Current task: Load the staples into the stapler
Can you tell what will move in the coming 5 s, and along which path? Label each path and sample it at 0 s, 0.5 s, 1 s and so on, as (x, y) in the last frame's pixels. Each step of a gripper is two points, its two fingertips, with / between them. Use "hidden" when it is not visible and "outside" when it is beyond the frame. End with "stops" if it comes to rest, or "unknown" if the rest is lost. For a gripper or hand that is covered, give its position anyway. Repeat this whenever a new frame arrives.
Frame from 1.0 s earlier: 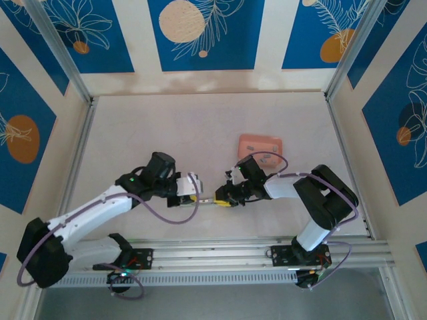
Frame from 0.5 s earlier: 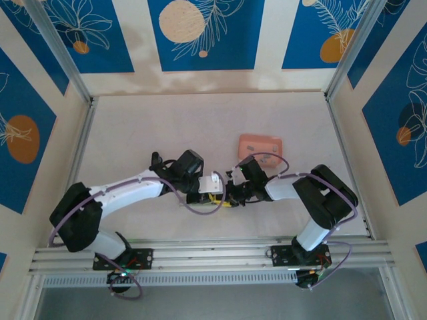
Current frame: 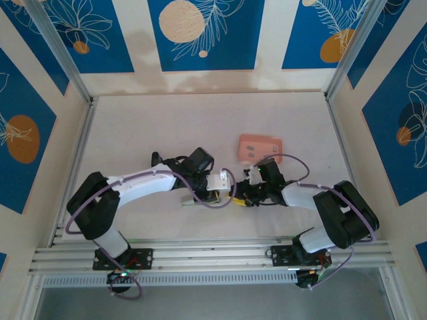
light grey stapler with black tip: (202, 201) (204, 199) (206, 198) (206, 198) (204, 196) (198, 190) (190, 184) (181, 178) (174, 172) stops
robot's left gripper: (217, 192)/(217, 197) (222, 194)/(222, 199) (224, 194)/(224, 199) (224, 194)/(224, 199) (224, 194)/(225, 199) (219, 183)/(221, 188) (184, 163)/(189, 165) (171, 162)/(176, 163) (173, 156)/(178, 156) (164, 142)/(183, 143) (129, 154)/(155, 152)
robot's right gripper: (227, 195)/(232, 199) (234, 197)/(240, 202) (235, 198)/(241, 202) (236, 198)/(242, 202) (236, 199)/(242, 203) (237, 197)/(243, 201) (238, 196)/(244, 200) (240, 196)/(246, 200) (240, 196)/(246, 200) (242, 193)/(249, 197) (250, 165)/(268, 169)

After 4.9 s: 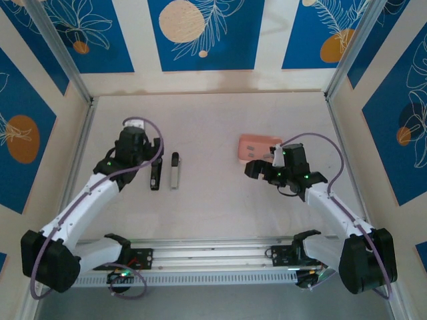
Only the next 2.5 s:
robot's left gripper: (131, 143)/(157, 141) (121, 167)/(146, 165) (122, 169)/(147, 170) (127, 160)/(151, 162) (120, 150)/(143, 149) (127, 151)/(149, 152)
robot's right gripper: (246, 169)/(264, 174) (267, 158)/(288, 159) (272, 158)/(294, 159) (272, 152)/(292, 153) (269, 149)/(290, 148) (269, 149)/(290, 148)

